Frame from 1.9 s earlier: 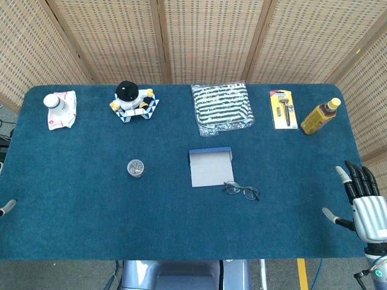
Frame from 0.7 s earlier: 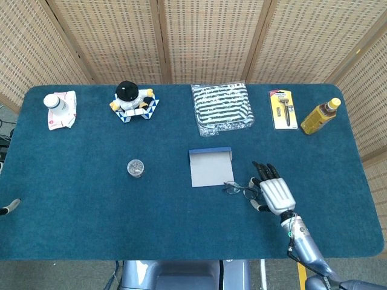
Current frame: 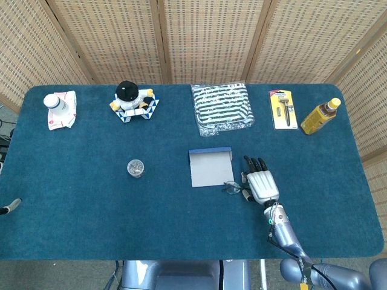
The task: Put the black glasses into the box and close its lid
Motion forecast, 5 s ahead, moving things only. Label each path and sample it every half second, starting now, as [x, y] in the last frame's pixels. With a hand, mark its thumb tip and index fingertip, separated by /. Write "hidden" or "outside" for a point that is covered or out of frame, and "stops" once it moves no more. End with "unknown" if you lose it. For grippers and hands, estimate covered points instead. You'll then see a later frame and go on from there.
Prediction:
black glasses: [242, 191] [242, 191] [241, 193] [236, 189] [220, 172] [217, 168] [214, 164] [213, 161] stops
left robot hand: [21, 199]/[2, 163] [21, 199]/[2, 163] [21, 199]/[2, 163] [22, 199]/[2, 163] [18, 196]/[2, 163] [18, 194]/[1, 162] [18, 193]/[0, 162] [17, 192]/[0, 161] [19, 193]/[1, 162] [20, 194]/[1, 161] [21, 195]/[2, 154]
right robot hand: [244, 191]/[243, 175] [242, 191]/[241, 177] [241, 192]/[241, 179] [236, 189]/[236, 178] [221, 171]/[215, 159] [216, 167]/[210, 156] [212, 163]/[205, 153] [211, 160]/[203, 151] [212, 162]/[204, 152] [217, 170]/[209, 160] [217, 180]/[208, 170]

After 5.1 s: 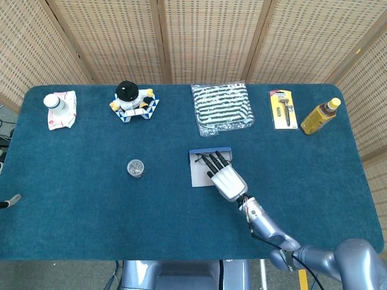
black glasses: [213, 159] [213, 159] [213, 159] [212, 156] [212, 152] [212, 153] [214, 154] [225, 172] [233, 180] [236, 183] [236, 184]
blue glasses box with grey lining: [211, 167] [211, 167] [211, 166] [210, 162] [209, 158] [209, 157] [213, 157] [223, 173] [231, 180] [236, 183] [236, 183]
right robot hand: [216, 182]/[208, 173] [214, 180]/[205, 170] [213, 180]/[205, 170] [214, 177]/[205, 167] [213, 174]/[204, 163] [212, 171]/[203, 160] [217, 169]/[209, 160] [230, 182]/[222, 175] [237, 188]/[229, 180] [236, 189]/[228, 181] [233, 188]/[225, 179]

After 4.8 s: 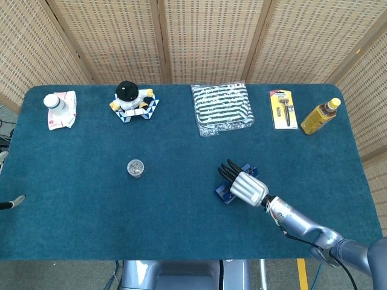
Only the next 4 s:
left robot hand: [25, 196]/[8, 152] [24, 196]/[7, 152] [24, 196]/[6, 152] [24, 196]/[7, 152] [24, 196]/[7, 152] [24, 195]/[7, 152] [24, 195]/[7, 152] [24, 196]/[7, 152] [19, 200]/[4, 159]
right robot hand: [235, 188]/[227, 180] [231, 187]/[223, 178] [228, 185]/[221, 177] [227, 184]/[214, 171] [227, 184]/[211, 168] [229, 185]/[215, 174] [227, 187]/[218, 178] [230, 188]/[219, 176] [270, 192]/[261, 163]

